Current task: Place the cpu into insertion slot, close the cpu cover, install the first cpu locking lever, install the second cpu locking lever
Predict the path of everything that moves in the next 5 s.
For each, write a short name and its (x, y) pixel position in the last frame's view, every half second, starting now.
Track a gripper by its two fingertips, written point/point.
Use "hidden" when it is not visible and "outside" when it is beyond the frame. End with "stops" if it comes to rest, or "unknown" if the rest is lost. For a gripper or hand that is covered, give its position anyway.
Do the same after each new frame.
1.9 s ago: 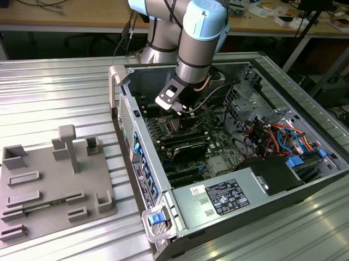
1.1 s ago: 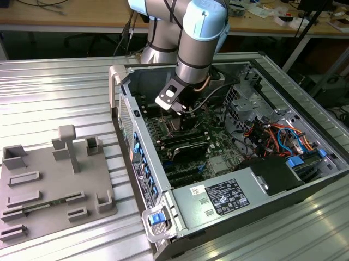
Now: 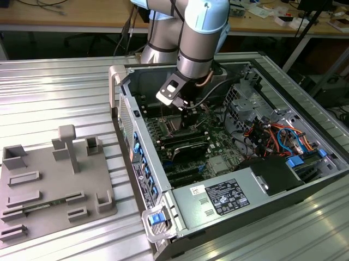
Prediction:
gripper: (185, 126)/(179, 111) (185, 124)/(179, 110) (184, 122)/(180, 113) (183, 118)/(181, 115) (182, 116)/(182, 116) (182, 116)/(182, 116) (182, 116)/(182, 116) (182, 116)/(182, 116) (183, 115)/(183, 115) (183, 115)/(183, 115) (187, 114)/(187, 114)

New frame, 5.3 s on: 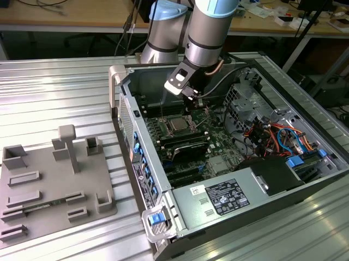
gripper: (188, 111)/(187, 111) (188, 111)/(187, 111) (188, 111)/(187, 111) (188, 111)/(187, 111) (188, 111)/(188, 111) (190, 110)/(190, 110) (191, 109)/(191, 109) (192, 106)/(192, 106) (196, 105)/(196, 105) (198, 103)/(198, 103) (202, 102)/(202, 101)

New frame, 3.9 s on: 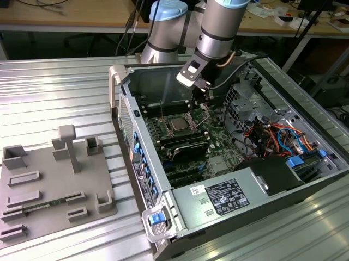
gripper: (195, 105)/(195, 105) (198, 104)/(198, 104) (201, 102)/(201, 102) (206, 100)/(206, 100) (210, 99)/(210, 99) (213, 99)/(212, 99) (211, 101)/(211, 101) (210, 103)/(210, 103) (210, 106)/(210, 105) stops

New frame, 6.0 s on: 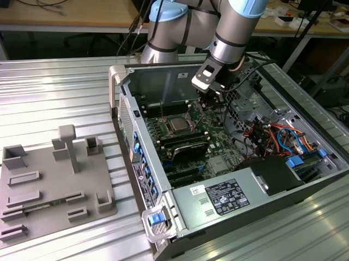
metal CPU socket cover: (194, 114) (191, 114) (184, 116) (178, 124) stops
gripper: (203, 107)/(202, 107) (199, 108)/(199, 108) (196, 109)/(195, 108) (191, 110)/(191, 110) (186, 111)/(186, 111) (182, 113)/(182, 113) (178, 114)/(178, 114) (174, 116)/(174, 116) (172, 118)/(171, 118) stops

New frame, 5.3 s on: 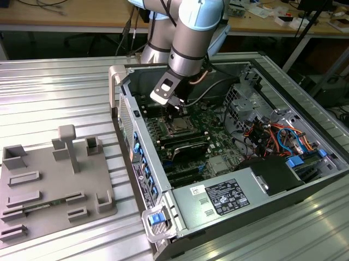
gripper: (171, 118)/(171, 118) (173, 118)/(173, 118) (177, 117)/(177, 117) (178, 116)/(178, 116) (179, 116)/(178, 116) stops

